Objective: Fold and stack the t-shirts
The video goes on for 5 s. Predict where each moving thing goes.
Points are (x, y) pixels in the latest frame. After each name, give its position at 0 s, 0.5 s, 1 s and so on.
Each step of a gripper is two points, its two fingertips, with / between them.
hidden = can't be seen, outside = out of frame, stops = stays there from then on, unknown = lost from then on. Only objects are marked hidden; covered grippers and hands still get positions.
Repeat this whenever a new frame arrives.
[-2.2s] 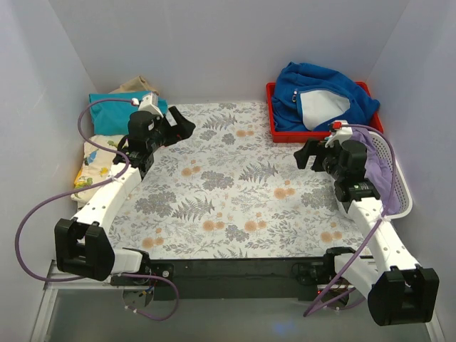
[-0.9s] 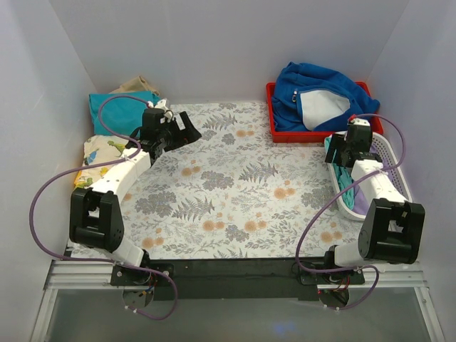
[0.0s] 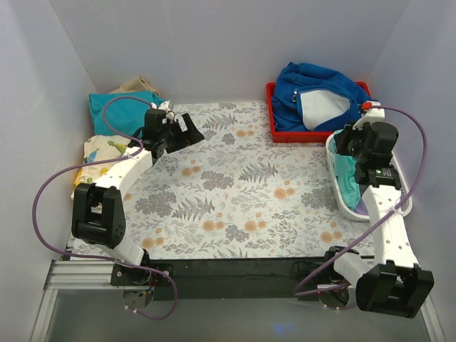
mint green t-shirt: (348, 172) (314, 170) (274, 192) (233, 181) (194, 165) (210, 170) (222, 174) (222, 174) (224, 176) (222, 167) (219, 187)
robot's left gripper: (185, 144)/(204, 137) (180, 135)/(199, 128) (171, 133)/(191, 125) (158, 132)/(179, 122) (162, 139)/(182, 129) (171, 144)/(190, 135) (180, 155)/(199, 146) (172, 150)/(192, 143) (189, 152)/(190, 151) (189, 131)/(190, 131) (175, 152)/(176, 152)
robot's right gripper: (336, 135)/(336, 135) (312, 106)/(312, 106) (290, 120)/(290, 120) (191, 86)/(191, 86) (231, 109)/(231, 109) (272, 128)/(272, 128) (278, 151)/(278, 151) (278, 152)/(278, 152) (278, 152)/(278, 152) (283, 154)/(283, 154) (307, 166)/(307, 166)

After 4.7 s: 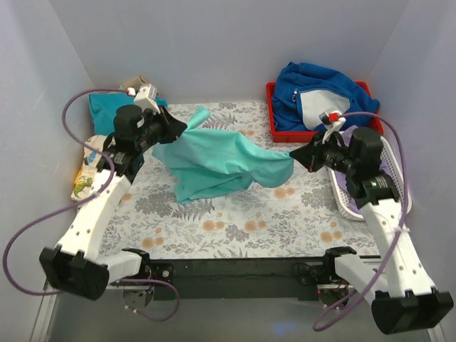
mint green t-shirt: (217, 160) (221, 205) (224, 214) (225, 219) (225, 219) (225, 219) (226, 219) (229, 217) (232, 217) stops
robot's left gripper: (186, 125)/(187, 125) (165, 163)/(166, 163) (185, 181)/(186, 181) (176, 167)/(197, 158) (178, 197)/(198, 188) (189, 219)/(210, 209) (192, 227)/(216, 222) (201, 223)/(202, 223) (201, 207)/(203, 207) (195, 194)/(196, 194) (190, 188)/(191, 188)
robot's right gripper: (290, 152)/(290, 152) (314, 177)/(314, 177) (286, 159)/(286, 159) (274, 152)/(285, 151) (283, 172)/(298, 170) (275, 187)/(288, 187) (275, 191)/(287, 191) (280, 190)/(282, 190) (279, 186)/(292, 185) (279, 187)/(292, 186) (277, 176)/(277, 176)

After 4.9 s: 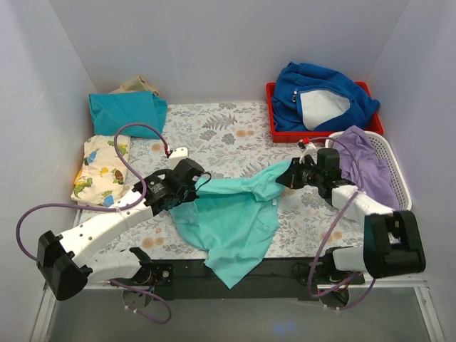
mint green t-shirt: (232, 217) (246, 216) (258, 239) (251, 241) (235, 222) (228, 207) (227, 204) (227, 204) (226, 204) (226, 204) (222, 206)
robot's left gripper: (190, 191)/(191, 191) (198, 183)/(199, 183) (166, 200)/(167, 201) (194, 198)/(195, 197) (180, 166)/(181, 166) (176, 149)/(190, 148) (167, 151)/(188, 147) (170, 155)/(189, 152) (177, 161)/(179, 161) (170, 147)/(171, 147) (160, 144)/(161, 144)
robot's right gripper: (276, 179)/(276, 179) (293, 166)/(293, 166) (329, 215)/(329, 215) (293, 158)/(293, 158) (284, 159)/(284, 159) (280, 142)/(280, 142) (276, 141)/(276, 141) (274, 143)/(274, 143) (275, 145)/(275, 145) (275, 146)/(275, 146) (275, 152)/(275, 152)

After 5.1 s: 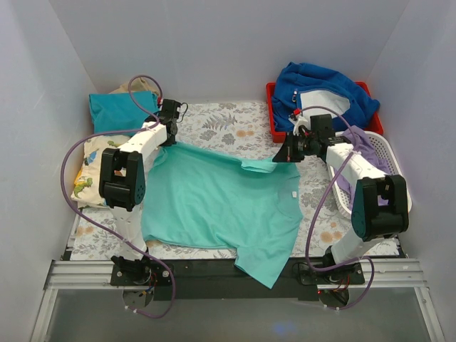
mint green t-shirt: (221, 206) (222, 212) (225, 216) (221, 215) (219, 215) (219, 215) (219, 215) (219, 216) (220, 216) stops
robot's left gripper: (160, 145)/(161, 145) (152, 157)/(152, 157) (154, 166)/(160, 166) (144, 174)/(147, 175) (147, 170)/(148, 170) (143, 167)/(144, 167) (125, 170)/(142, 172) (116, 170)/(134, 170) (116, 165)/(136, 163) (144, 169)/(165, 169) (151, 175)/(171, 174)
robot's right gripper: (273, 160)/(273, 160) (276, 182)/(276, 182) (279, 197)/(279, 197) (285, 196)/(285, 196) (278, 192)/(278, 192) (251, 193)/(252, 193) (256, 204)/(257, 204) (257, 205)/(258, 205) (260, 206)/(261, 206) (262, 190)/(263, 190) (271, 192)/(273, 191)

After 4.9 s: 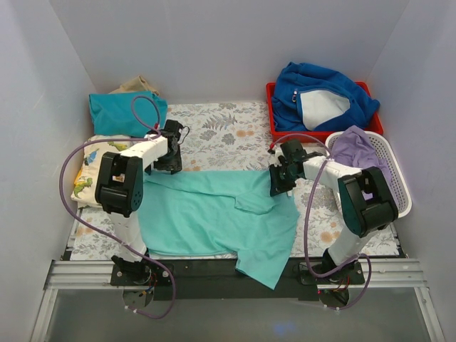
mint green t-shirt: (221, 217) (235, 207) (238, 205) (237, 206) (235, 206) (235, 206) (235, 206) (235, 206) (231, 203) stops
robot's left gripper: (150, 174)/(171, 173) (161, 175)/(181, 174) (165, 171)/(186, 169) (170, 181)/(175, 180) (171, 179)/(172, 179) (163, 206)/(185, 199) (161, 187)/(186, 178) (166, 195)/(189, 188) (155, 185)/(179, 182) (164, 176)/(188, 172) (168, 183)/(192, 179)
robot's right gripper: (271, 194)/(273, 194) (283, 175)/(285, 175) (283, 175)/(284, 175) (280, 176)/(282, 176) (280, 177)/(281, 177) (280, 177)/(281, 177) (280, 177)/(281, 177) (282, 177)/(284, 177) (287, 176)/(289, 175) (281, 169)/(283, 169) (270, 172)/(273, 172)

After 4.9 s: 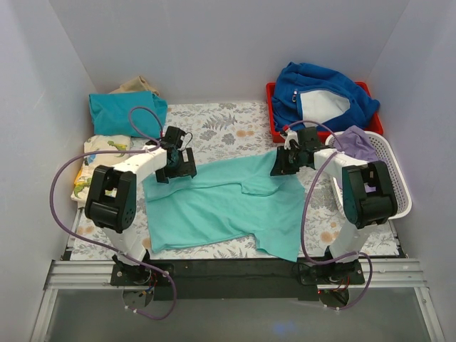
robot's left gripper: (168, 182)/(191, 177) (172, 172)/(195, 169) (174, 165)/(197, 162) (162, 176)/(187, 168) (155, 211)/(180, 200) (152, 230)/(176, 218) (152, 230)/(177, 219) (156, 229)/(178, 219) (166, 226)/(171, 224) (162, 228)/(174, 222) (161, 231)/(172, 226)
robot's right gripper: (271, 174)/(273, 174) (276, 177)/(279, 177) (279, 168)/(282, 168) (281, 198)/(284, 198) (280, 233)/(283, 233) (290, 244)/(294, 245) (288, 247)/(293, 248) (285, 252)/(291, 254) (279, 252)/(279, 252) (282, 250)/(282, 250) (282, 249)/(282, 249)

